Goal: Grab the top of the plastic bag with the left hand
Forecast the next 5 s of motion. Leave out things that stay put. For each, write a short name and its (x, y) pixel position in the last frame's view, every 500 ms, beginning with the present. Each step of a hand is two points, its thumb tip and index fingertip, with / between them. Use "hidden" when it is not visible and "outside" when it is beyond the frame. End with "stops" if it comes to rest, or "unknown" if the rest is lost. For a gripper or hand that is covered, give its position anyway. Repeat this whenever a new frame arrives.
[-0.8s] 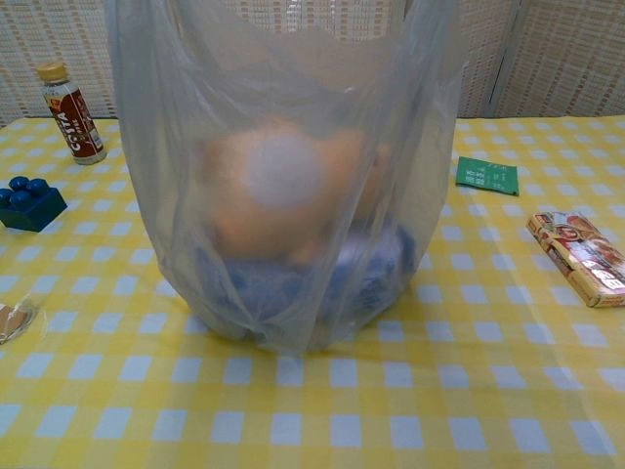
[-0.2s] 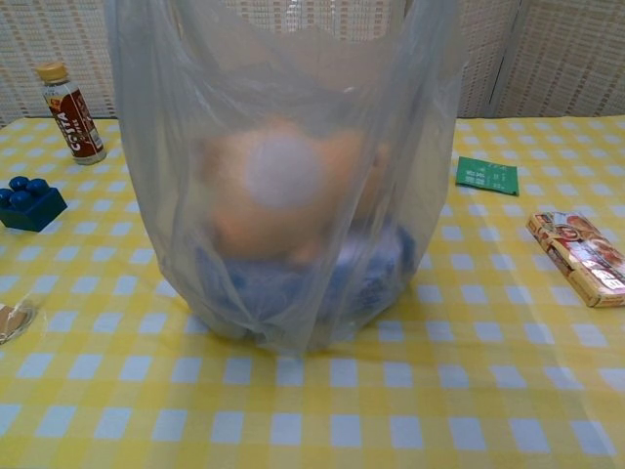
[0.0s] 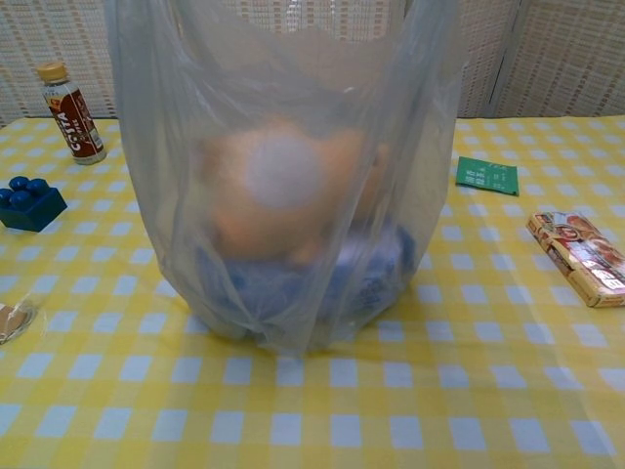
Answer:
translucent plastic bag with items inside: (285, 171) (285, 171) (285, 171) (284, 171) (281, 172) (282, 173) (288, 176) (295, 180) (302, 183) (309, 193) (311, 188)
left robot hand: outside outside outside (24, 0)/(120, 0) (84, 0)/(191, 0) (143, 0)/(250, 0) (195, 0)/(307, 0) (248, 0)/(365, 0) (298, 0)/(420, 0) (356, 0)/(483, 0) (400, 0)/(527, 0)

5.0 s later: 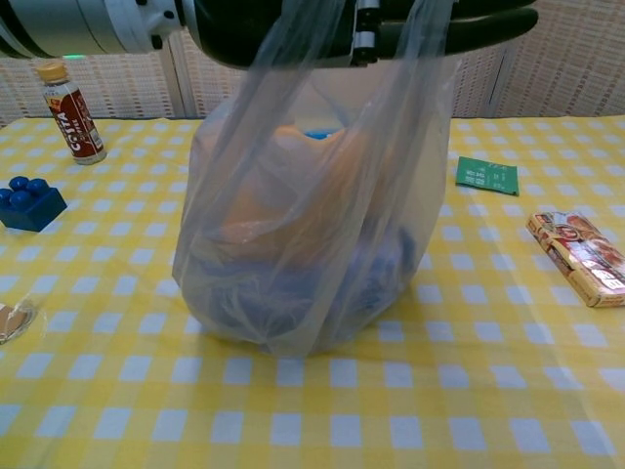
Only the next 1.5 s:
translucent plastic bag with items inside: (311, 188) (302, 182) (292, 160) (285, 139)

